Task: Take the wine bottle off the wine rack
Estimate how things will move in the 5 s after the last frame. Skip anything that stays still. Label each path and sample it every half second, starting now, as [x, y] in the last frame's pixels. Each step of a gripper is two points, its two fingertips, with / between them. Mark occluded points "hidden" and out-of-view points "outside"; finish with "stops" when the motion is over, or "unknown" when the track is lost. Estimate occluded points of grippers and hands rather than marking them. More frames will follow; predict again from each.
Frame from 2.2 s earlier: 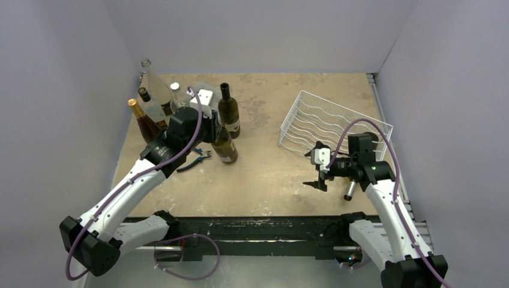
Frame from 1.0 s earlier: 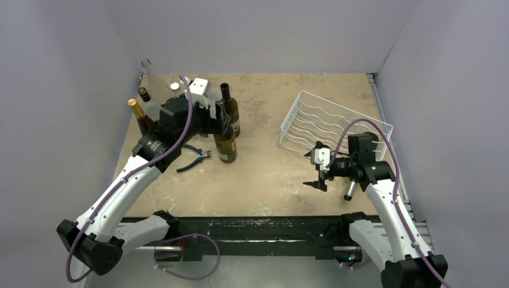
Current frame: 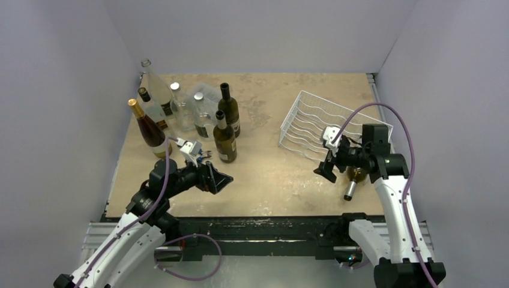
dark wine bottle with silver neck foil: [361, 163] [361, 163] [361, 163] [361, 163] [358, 162] [344, 160] [330, 157] stops
white wire wine rack: [334, 134] [334, 134] [334, 134] [334, 134] [332, 133] [323, 128] [314, 124] stops
robot's left gripper: [219, 171]/[233, 178] [226, 174]/[237, 182] [227, 175]/[238, 183] [228, 176]/[239, 184] [231, 178]/[241, 185] [242, 186]/[252, 195] [260, 186]/[272, 197] [278, 184]/[290, 199] [289, 179]/[302, 195] [295, 175]/[309, 190] [303, 170]/[317, 183]
robot's right gripper: [314, 170]/[323, 147] [328, 165]/[342, 147] [337, 158]/[346, 148] [340, 159]/[347, 151] [338, 159]/[338, 159] [318, 150]/[318, 150] [303, 147]/[308, 142] [308, 149]/[319, 134] [310, 151]/[323, 133] stops

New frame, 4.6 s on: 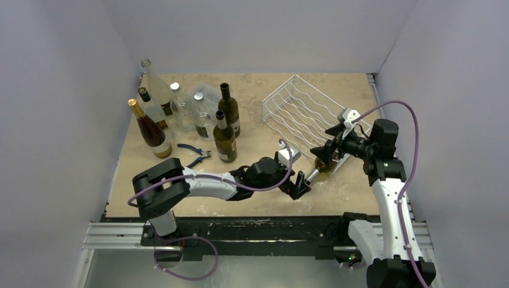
dark wine bottle with silver neck foil: [330, 157] [330, 157] [330, 157] [330, 157] [330, 157] [330, 157] [330, 157] [327, 160] [321, 164] [315, 168] [309, 171]
robot's left gripper: [296, 174]/[311, 189] [303, 170]/[318, 182] [308, 173]/[319, 182] [312, 172]/[321, 179] [312, 172]/[320, 178] [313, 173]/[321, 179] [314, 176]/[318, 178] [309, 177]/[313, 180] [300, 181]/[304, 185] [295, 183]/[298, 187] [287, 186]/[291, 190]
robot's right gripper: [311, 149]/[325, 132] [312, 147]/[327, 130] [315, 143]/[332, 128] [322, 133]/[343, 123] [330, 127]/[353, 123] [332, 126]/[355, 122] [332, 126]/[355, 122] [332, 126]/[355, 122] [331, 126]/[355, 122] [329, 127]/[353, 122] [327, 129]/[349, 123]

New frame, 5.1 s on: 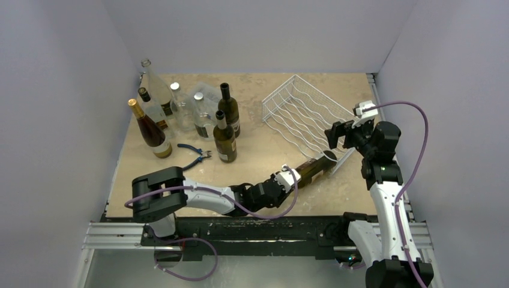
dark wine bottle with silver neck foil: [309, 172] [299, 177] [289, 180] [287, 183] [288, 185] [294, 184] [295, 183] [296, 182] [295, 182] [283, 181] [268, 179]
robot's left gripper: [286, 187]/[290, 191] [278, 189]/[282, 194] [265, 193]/[269, 197] [259, 192]/[263, 195] [270, 192]/[275, 196] [275, 188]/[280, 191] [271, 181]/[285, 191] [271, 171]/[282, 187] [286, 167]/[292, 176] [286, 166]/[289, 170] [275, 163]/[278, 167]
robot's right gripper: [326, 130]/[349, 123] [318, 141]/[337, 129] [307, 158]/[320, 139] [299, 187]/[299, 161] [290, 197]/[285, 171] [286, 196]/[282, 176] [287, 195]/[283, 175] [287, 194]/[283, 174] [287, 193]/[283, 174] [287, 193]/[284, 174] [288, 193]/[284, 167]

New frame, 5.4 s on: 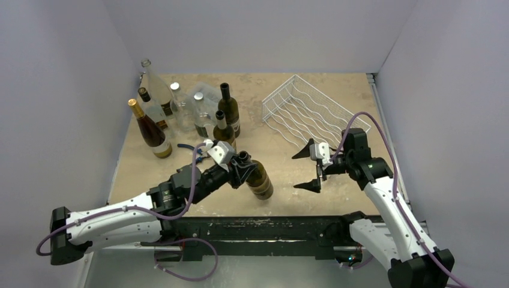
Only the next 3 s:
dark wine bottle with silver neck foil: [257, 177] [224, 171] [207, 162] stops
robot's left gripper: [253, 158]/[257, 162] [217, 152]/[222, 155] [203, 140]/[209, 142] [198, 139]/[210, 141] [190, 138]/[214, 143] [185, 141]/[209, 148] [177, 147]/[201, 156]
robot's right gripper: [293, 185]/[292, 159] [295, 182]/[295, 156] [295, 181]/[296, 155] [295, 181]/[296, 155] [296, 179]/[298, 154] [303, 162]/[313, 140] [314, 143]/[331, 126]

